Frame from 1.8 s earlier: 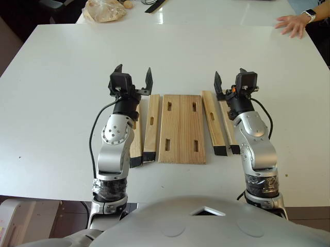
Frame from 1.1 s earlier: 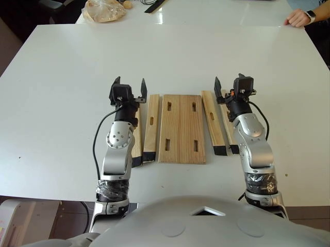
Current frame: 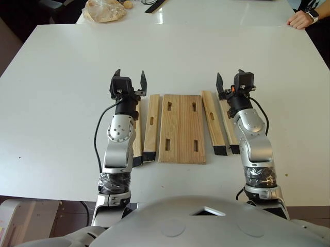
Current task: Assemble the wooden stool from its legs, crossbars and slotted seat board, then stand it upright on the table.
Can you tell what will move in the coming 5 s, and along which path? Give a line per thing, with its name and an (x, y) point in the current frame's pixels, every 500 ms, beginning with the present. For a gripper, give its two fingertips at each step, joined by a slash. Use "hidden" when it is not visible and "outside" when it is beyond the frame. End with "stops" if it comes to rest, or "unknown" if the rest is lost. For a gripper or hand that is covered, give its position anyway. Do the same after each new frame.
short wooden crossbar: hidden hidden (247, 133) (247, 133) (248, 133) (249, 106) (226, 61) (197, 74) (190, 99) (192, 105) (190, 106)
left gripper: (120, 69)/(143, 70) (109, 76)/(133, 75) (101, 83)/(125, 81) (104, 83)/(128, 81) (105, 83)/(130, 81) (101, 76)/(127, 76) (144, 67)/(167, 81) (188, 65)/(204, 94) (199, 77)/(208, 102) (199, 89)/(203, 104) (196, 91)/(199, 103)
right gripper: (218, 73)/(239, 69) (240, 114)/(258, 107) (254, 144)/(270, 134) (247, 145)/(263, 136) (246, 144)/(257, 136) (247, 117)/(256, 112) (228, 82)/(237, 75) (206, 97)/(211, 84) (204, 120)/(206, 105) (209, 124)/(209, 109) (204, 121)/(202, 104)

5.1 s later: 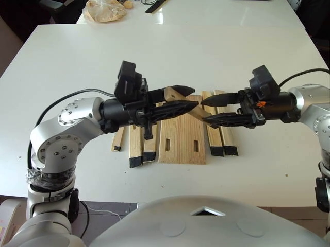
wooden leg with black tip: (135, 132) (135, 132) (135, 132) (136, 132) (134, 140) (134, 140) (134, 143) (134, 145) (133, 135) stops
short wooden crossbar: (189, 106) (137, 104) (118, 108) (121, 111) (123, 127) (128, 127) (128, 128) (128, 130) (127, 120) stops
left gripper: (195, 91)/(199, 103) (142, 92)/(146, 103) (123, 99)/(126, 108) (127, 102)/(130, 112) (130, 120)/(133, 130) (137, 120)/(137, 130) (136, 124)/(138, 135) (136, 128)/(140, 140) (132, 100)/(139, 114) (129, 58)/(138, 75) (139, 75)/(148, 90)
right gripper: (203, 119)/(201, 103) (208, 109)/(211, 94) (209, 108)/(214, 94) (206, 113)/(211, 99) (205, 115)/(210, 101) (202, 117)/(207, 103) (202, 118)/(206, 104) (201, 119)/(206, 105) (201, 117)/(206, 104) (200, 117)/(205, 103) (199, 119)/(203, 105)

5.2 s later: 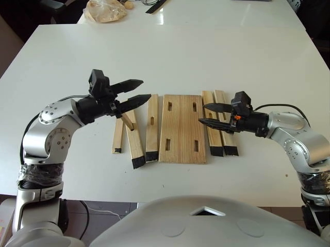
wooden leg with black tip: (133, 133) (131, 134) (131, 133) (130, 128) (130, 127) (131, 126) (131, 125) (155, 70) (179, 49) (202, 61) (212, 73)
wooden leg with black tip: (152, 128) (152, 128) (152, 128) (153, 128) (153, 128) (155, 130) (157, 132) stops
short wooden crossbar: (127, 118) (123, 119) (127, 118) (126, 113) (126, 112) (127, 112) (128, 112) (121, 48) (127, 19) (142, 28) (150, 42)
short wooden crossbar with black ends: (118, 134) (118, 134) (118, 134) (114, 131) (113, 131) (113, 129) stops
left gripper: (143, 81)/(152, 95) (147, 97)/(154, 119) (144, 155)/(148, 172) (125, 128)/(132, 145) (117, 126)/(130, 140) (117, 127)/(129, 139) (118, 128)/(128, 137) (130, 88)/(144, 99) (145, 73)/(160, 89) (158, 84)/(171, 103) (164, 94)/(174, 115)
right gripper: (198, 120)/(203, 106) (201, 120)/(206, 107) (204, 117)/(209, 104) (203, 120)/(209, 107) (204, 122)/(210, 109) (204, 122)/(210, 110) (203, 123)/(209, 111) (206, 90)/(213, 78) (205, 77)/(208, 58) (200, 84)/(199, 57) (197, 93)/(198, 68)

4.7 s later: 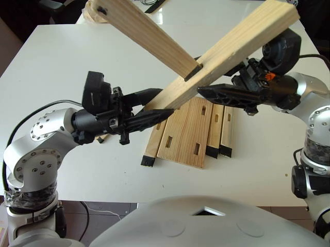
slotted wooden seat board: (186, 130) (186, 130) (186, 130) (186, 130) (186, 130) (186, 129) (187, 127) (188, 126) (188, 123) (188, 119) (188, 119)
wooden leg with black tip: (210, 68) (213, 77) (232, 80) (251, 84) (254, 94) (245, 107) (237, 120) (230, 129) (229, 124) (227, 120) (227, 119)
short wooden crossbar: (148, 36) (152, 45) (182, 58) (212, 72) (222, 86) (212, 101) (201, 116) (192, 128) (192, 125) (191, 123) (191, 122)
left gripper: (163, 90)/(174, 110) (164, 96)/(174, 118) (159, 98)/(169, 118) (153, 99)/(164, 118) (151, 102)/(163, 119) (149, 108)/(162, 124) (148, 113)/(162, 129) (146, 116)/(160, 132) (139, 112)/(154, 127) (132, 109)/(147, 122) (112, 105)/(129, 121)
right gripper: (197, 90)/(195, 59) (197, 95)/(200, 74) (216, 95)/(218, 78) (234, 96)/(236, 82) (242, 104)/(244, 92) (234, 118)/(236, 105) (225, 132)/(227, 118) (218, 142)/(219, 127) (217, 138)/(218, 120) (215, 134)/(216, 112) (226, 141)/(232, 115)

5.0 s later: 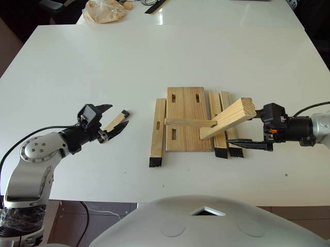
pale wooden leg with black tip: (230, 123) (230, 123) (230, 123) (230, 123) (230, 123) (230, 123) (232, 123) (238, 120) (246, 118) (250, 116) (249, 85)
left gripper: (112, 105)/(129, 121) (94, 118)/(109, 134) (97, 122)/(107, 134) (99, 126)/(106, 134) (101, 126)/(109, 136) (102, 115)/(115, 128) (105, 102)/(120, 115) (109, 104)/(123, 118) (108, 107)/(123, 120) (105, 106)/(121, 117) (108, 83)/(127, 94)
right gripper: (226, 141)/(232, 115) (238, 138)/(243, 119) (233, 130)/(241, 112) (232, 127)/(240, 109) (233, 127)/(240, 109) (228, 129)/(237, 112) (225, 131)/(234, 115) (235, 129)/(246, 115) (242, 132)/(254, 119) (249, 133)/(261, 121) (255, 106)/(266, 99)

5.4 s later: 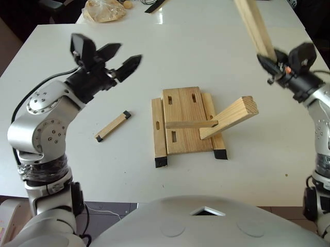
pale wooden leg with black tip: (254, 23) (217, 15) (179, 7) (175, 9) (168, 14) (143, 32) (123, 70) (127, 111) (132, 120) (137, 119) (148, 121)
left gripper: (122, 44)/(142, 55) (139, 22)/(163, 28) (157, 0)/(185, 0) (161, 0)/(181, 0) (160, 0)/(176, 2) (141, 19)/(154, 27) (125, 60)/(135, 74) (132, 100)/(138, 117) (138, 110)/(142, 126) (143, 109)/(147, 126) (153, 110)/(156, 127)
right gripper: (257, 55)/(271, 48) (231, 43)/(242, 31) (204, 31)/(212, 13) (203, 34)/(210, 17) (199, 39)/(209, 18) (220, 43)/(233, 24) (250, 55)/(263, 42) (256, 72)/(268, 61) (249, 75)/(260, 64) (245, 76)/(256, 65) (240, 80)/(250, 68)

